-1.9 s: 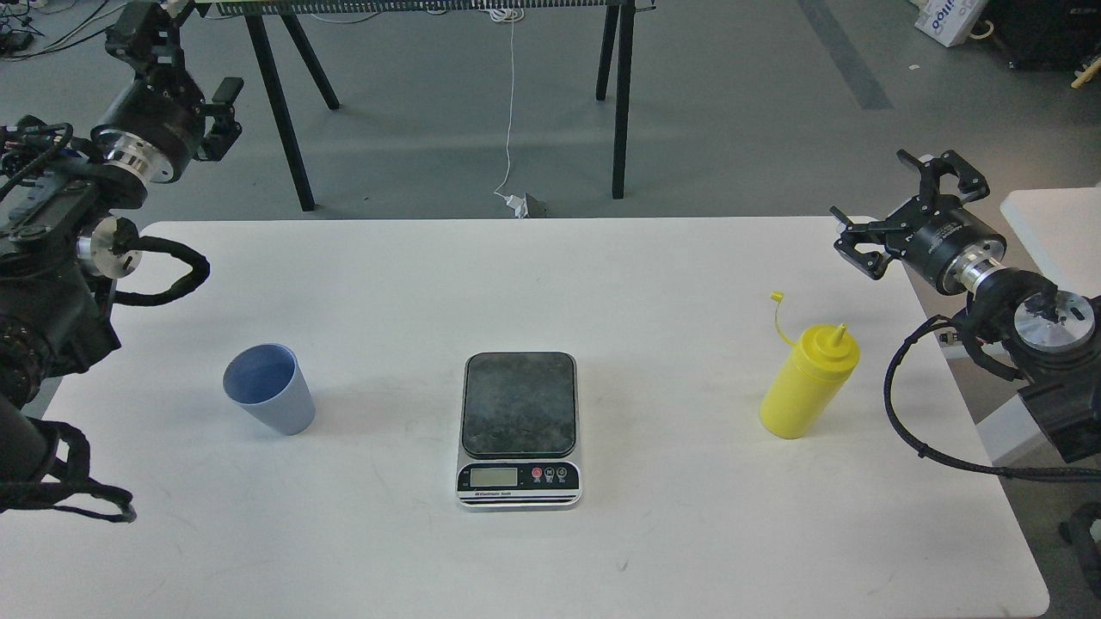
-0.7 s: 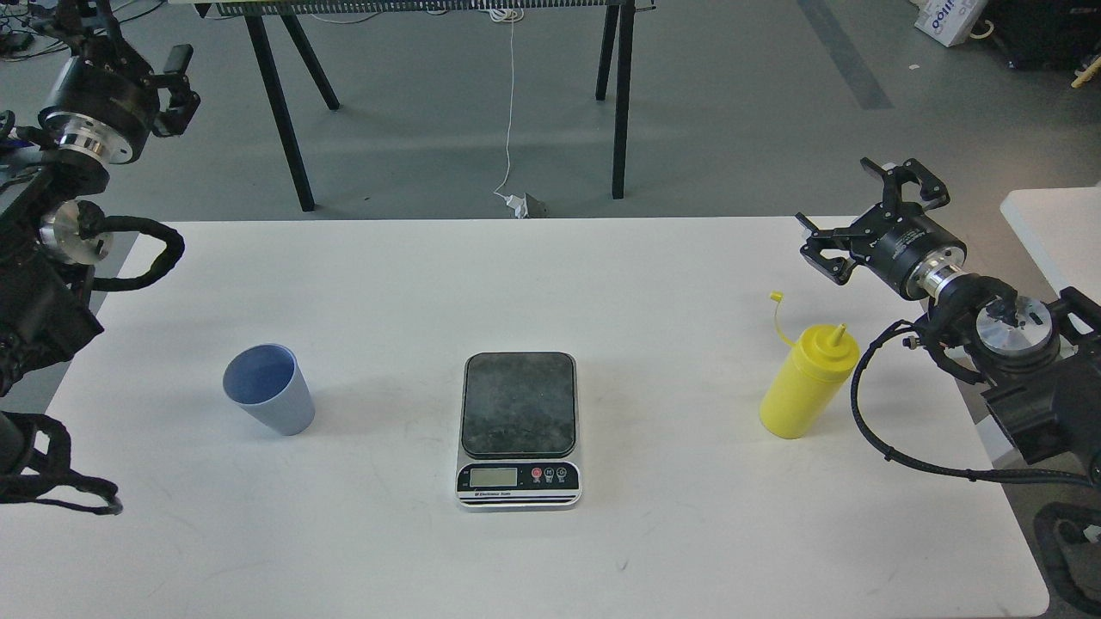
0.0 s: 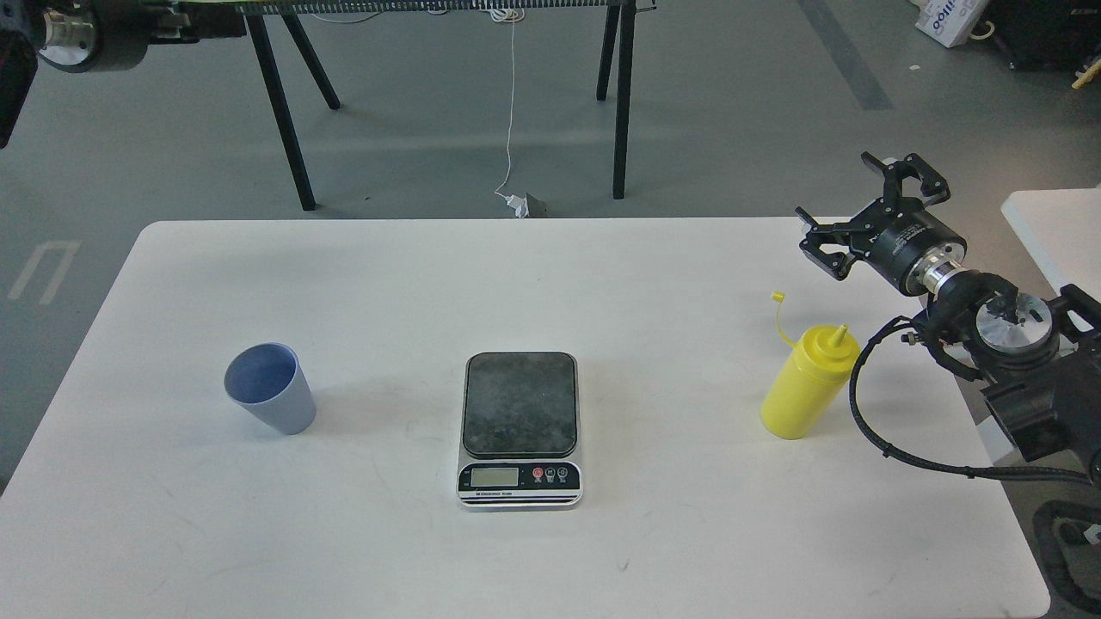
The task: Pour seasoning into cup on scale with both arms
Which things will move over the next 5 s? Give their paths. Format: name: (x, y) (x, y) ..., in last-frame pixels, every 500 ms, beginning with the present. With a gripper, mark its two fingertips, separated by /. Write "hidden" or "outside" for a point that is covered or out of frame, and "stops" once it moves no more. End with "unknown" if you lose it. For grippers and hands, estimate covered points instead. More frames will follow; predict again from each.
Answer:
blue plastic cup: (270, 389) (270, 389) (270, 389) (270, 389) (270, 389) (270, 389) (270, 389) (272, 376) (278, 341) (295, 296) (414, 270)
robot's left gripper: (244, 35)/(168, 32) (287, 209)/(236, 151) (263, 330)/(220, 277) (266, 371)/(224, 321) (276, 363)/(234, 314) (267, 380)/(228, 338) (267, 375)/(238, 345) (262, 375)/(249, 362) (258, 367)/(256, 365) (282, 278)/(280, 276) (533, 290)/(532, 288)
robot's right gripper: (864, 155)/(802, 204) (860, 170)/(801, 218) (861, 186)/(802, 233) (864, 197)/(805, 243) (866, 200)/(808, 245) (869, 208)/(811, 253) (870, 211)/(812, 256) (871, 213)/(813, 258) (872, 218)/(813, 262) (872, 220)/(814, 265) (873, 230)/(815, 274)

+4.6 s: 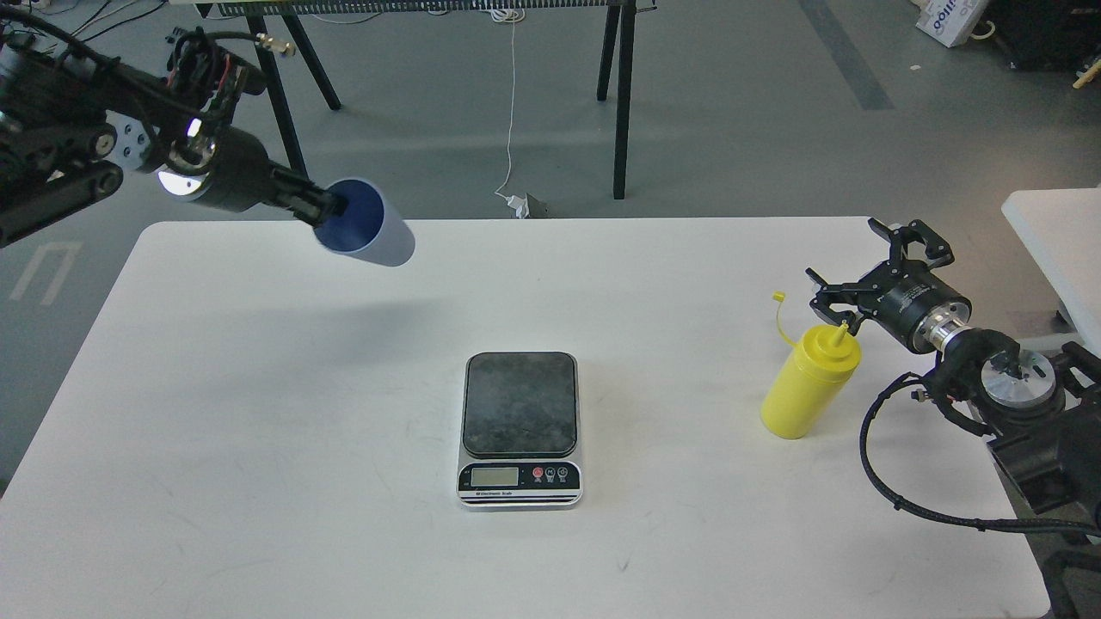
blue plastic cup: (365, 222) (429, 285) (493, 348) (507, 368) (520, 361) stops
robot's left gripper: (334, 216)/(332, 214) (545, 328)/(543, 325) (510, 348)/(508, 345) (496, 352)/(489, 341) (529, 336)/(497, 299) (534, 161)/(486, 154) (512, 103)/(464, 112) (499, 126)/(453, 136) (493, 134)/(447, 145) (481, 145)/(436, 156) (476, 163)/(432, 174)
robot's right gripper: (871, 221)/(812, 265) (872, 233)/(814, 277) (869, 239)/(811, 282) (869, 244)/(812, 287) (879, 241)/(819, 281) (922, 125)/(851, 182) (1061, 252)/(978, 296) (911, 399)/(847, 435) (897, 384)/(835, 420) (856, 377)/(796, 411) (830, 372)/(777, 403)

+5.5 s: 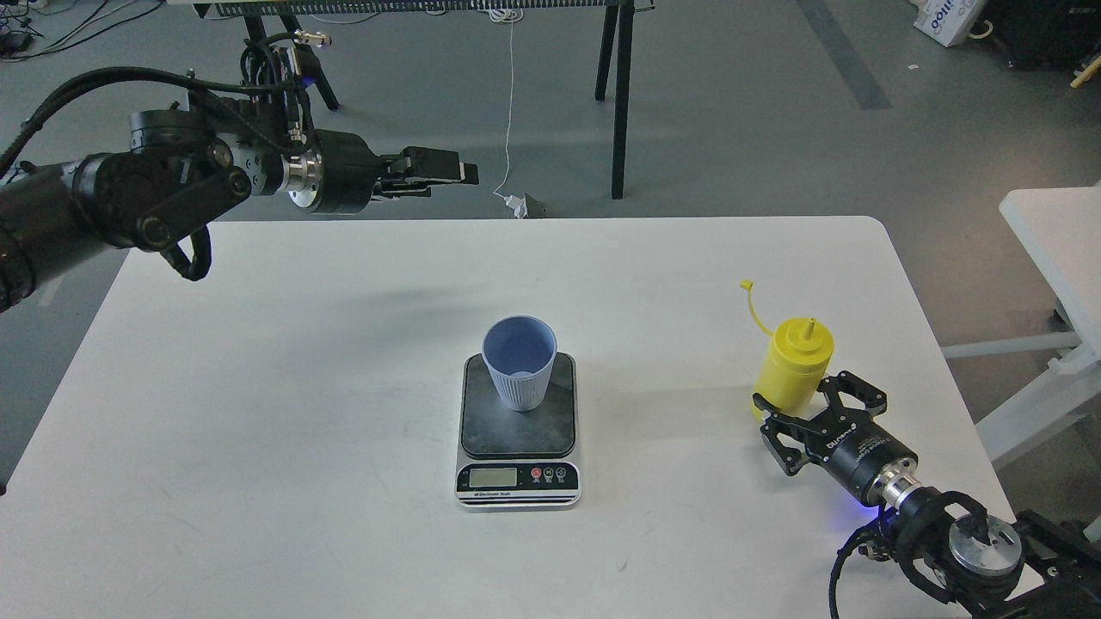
yellow squeeze bottle: (791, 370) (788, 209) (670, 147) (594, 134) (553, 166) (543, 182) (533, 196) (528, 199) (571, 12) (875, 55) (841, 256)
robot's left gripper: (473, 174)/(429, 185) (471, 173)/(427, 185) (364, 45)/(335, 88) outside/(247, 43) outside/(246, 52) outside/(249, 59) (252, 8)/(251, 72) (249, 14)/(249, 77) (262, 18)/(259, 80) (269, 8)/(264, 70) (288, 24)/(281, 84)
robot's right gripper: (781, 373)/(770, 380) (778, 195)/(767, 206) (683, 87)/(680, 102) (585, 93)/(589, 106) (547, 133)/(555, 141) (531, 153)/(541, 158) (519, 165)/(530, 169) (515, 170)/(525, 173) outside (861, 52)/(847, 58) (819, 255)/(808, 260)

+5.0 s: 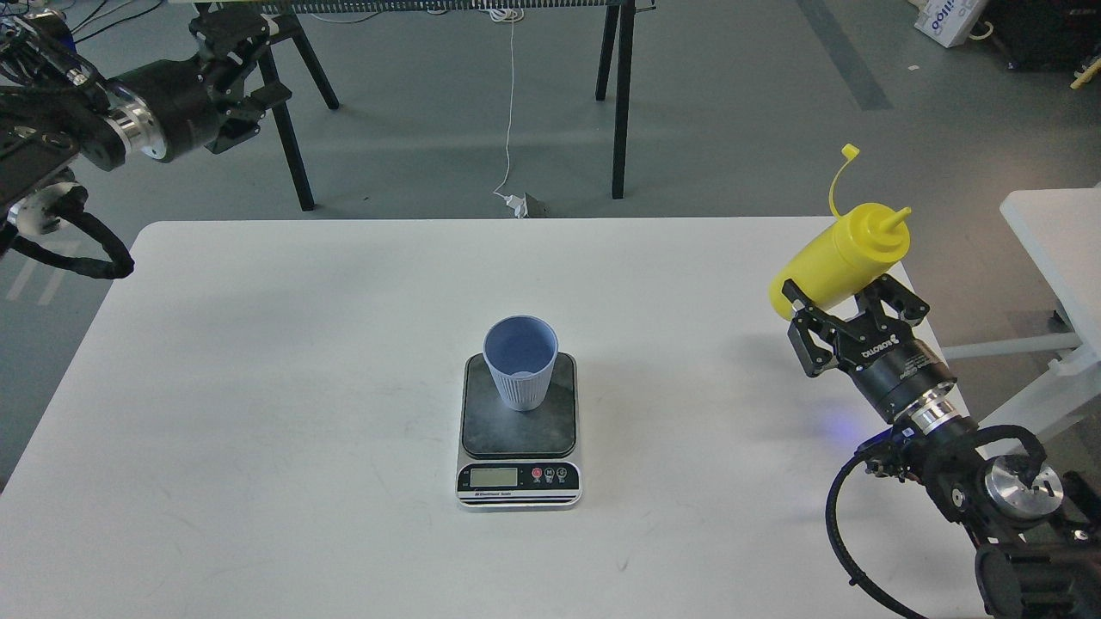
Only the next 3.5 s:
yellow squeeze bottle: (840, 263) (795, 307) (750, 351) (727, 371) stops
robot's left gripper: (289, 25)/(281, 84) (290, 35)/(282, 93) (290, 35)/(282, 93) (290, 38)/(282, 96) (293, 40)/(283, 98) (295, 65)/(286, 121) (259, 93)/(264, 151) (244, 76)/(254, 138)
robot's right gripper: (818, 260)/(806, 265) (742, 336)/(731, 342) (743, 359)/(710, 379) (748, 370)/(694, 404) (779, 397)/(722, 432) (923, 281)/(849, 324) (921, 115)/(847, 169) (862, 104)/(795, 158)

